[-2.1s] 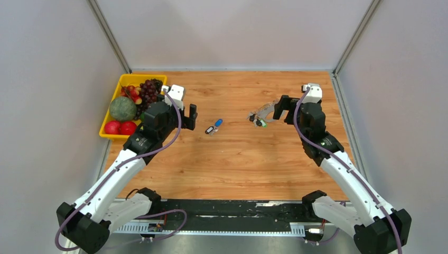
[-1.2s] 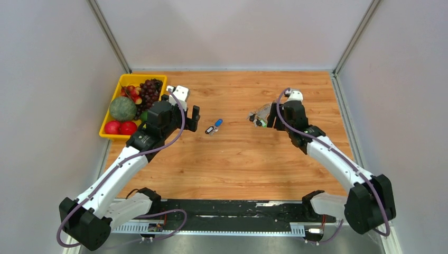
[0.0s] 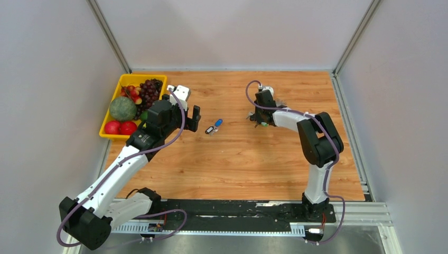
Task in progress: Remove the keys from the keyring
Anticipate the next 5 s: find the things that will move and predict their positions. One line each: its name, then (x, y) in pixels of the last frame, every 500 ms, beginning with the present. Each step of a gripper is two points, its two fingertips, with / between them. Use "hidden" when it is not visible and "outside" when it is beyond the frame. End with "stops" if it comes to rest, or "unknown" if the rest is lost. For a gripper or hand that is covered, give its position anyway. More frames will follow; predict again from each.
metal keyring with tagged keys: (266, 114) (260, 116) (250, 117) (248, 116) (246, 116) (247, 117) (247, 117) (245, 118) (240, 127) (232, 138) (226, 145)
robot's left gripper: (180, 109)/(199, 116) (182, 109)/(201, 117) (198, 112)/(214, 119) (217, 125)/(226, 132) (221, 119)/(231, 130) (227, 116)/(236, 129) (235, 114)/(241, 124) (240, 122)/(240, 122) (233, 127)/(233, 127) (231, 132)/(231, 132) (230, 141)/(230, 141)
robot's right gripper: (259, 117)/(261, 117) (263, 113)/(263, 113) (255, 112)/(255, 112) (252, 106)/(252, 106) (252, 107)/(252, 107) (251, 108)/(251, 108) (250, 109)/(250, 109) (251, 109)/(251, 109) (251, 120)/(251, 120) (249, 135)/(256, 129) (251, 136)/(255, 130)

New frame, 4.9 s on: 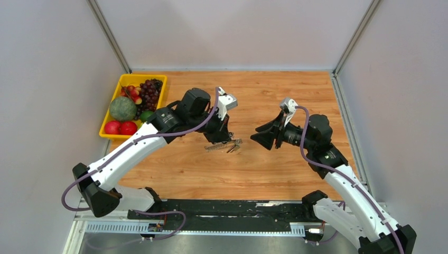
metal keyring with tagged keys: (225, 145) (230, 145) (224, 149) (220, 150) (223, 154) (223, 154) (222, 155) (221, 156) (225, 156) stops
robot's left gripper: (231, 140)/(231, 140) (227, 141)/(227, 141) (218, 143)/(218, 143) (219, 144)/(219, 144) (220, 148)/(220, 148) (220, 149)/(220, 149) (220, 150)/(220, 150) (218, 148)/(218, 148) (219, 147)/(219, 147) stops
robot's right gripper: (251, 136)/(255, 129) (246, 138)/(248, 134) (232, 147)/(233, 142) (229, 145)/(231, 140) (225, 150)/(226, 143) (224, 152)/(226, 138) (222, 149)/(222, 145) (223, 147)/(223, 147) (228, 150)/(228, 150) stops

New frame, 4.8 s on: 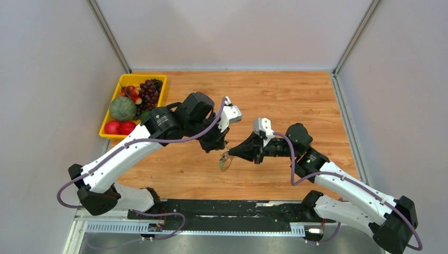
robot's right gripper: (228, 152)/(228, 152) (224, 152)/(224, 152) (222, 148)/(222, 148) (222, 145)/(222, 145) (228, 150)/(231, 141) (235, 150)/(237, 140) (233, 156)/(234, 145) (232, 154)/(233, 146) (228, 155)/(228, 149) (228, 155)/(228, 148) (230, 150)/(230, 150)

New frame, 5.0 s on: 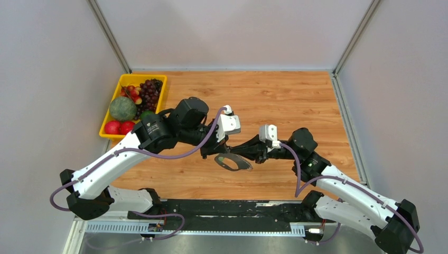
robot's right gripper: (230, 150)/(230, 150) (233, 152)/(233, 152) (233, 153)/(233, 153) (230, 154)/(230, 154) (228, 155)/(228, 155) (224, 157)/(224, 157) (223, 159)/(223, 156) (228, 162)/(228, 154) (229, 155)/(229, 155) (227, 155)/(227, 155) (225, 152)/(225, 152)

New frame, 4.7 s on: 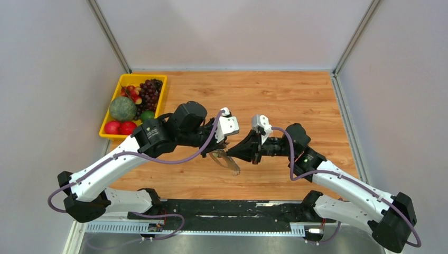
metal keyring with tagged keys: (225, 161) (225, 156) (226, 152) (225, 152) (223, 155) (227, 154) (228, 154) (226, 154) (228, 153) (232, 153) (234, 151)
robot's right gripper: (226, 153)/(226, 153) (226, 154)/(226, 154) (232, 161)/(232, 155) (237, 152)/(239, 143) (233, 147)/(235, 139) (232, 147)/(233, 140) (229, 146)/(229, 141) (227, 143)/(227, 143) (232, 144)/(232, 144) (235, 146)/(235, 146) (236, 141)/(236, 141)

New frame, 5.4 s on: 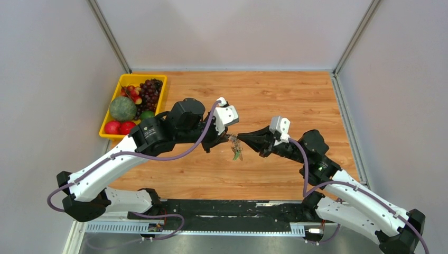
metal keyring with tagged keys: (236, 147) (239, 147) (241, 149) (236, 157) (234, 155) (229, 156) (231, 155) (236, 152) (236, 151) (238, 152) (238, 156)
robot's left gripper: (228, 139)/(228, 139) (232, 143)/(232, 143) (236, 146)/(236, 146) (234, 147)/(234, 147) (230, 146)/(230, 146) (230, 146)/(230, 146) (229, 146)/(229, 146) (230, 146)/(230, 146) (234, 146)/(234, 146) (223, 135)/(228, 147) (231, 141)/(232, 149)
robot's right gripper: (237, 135)/(237, 135) (239, 134)/(239, 134) (243, 136)/(243, 136) (245, 140)/(246, 137) (238, 146)/(240, 140) (233, 148)/(235, 143) (233, 146)/(233, 146) (240, 139)/(240, 139) (241, 139)/(241, 139) (242, 141)/(242, 141) (240, 147)/(240, 147)

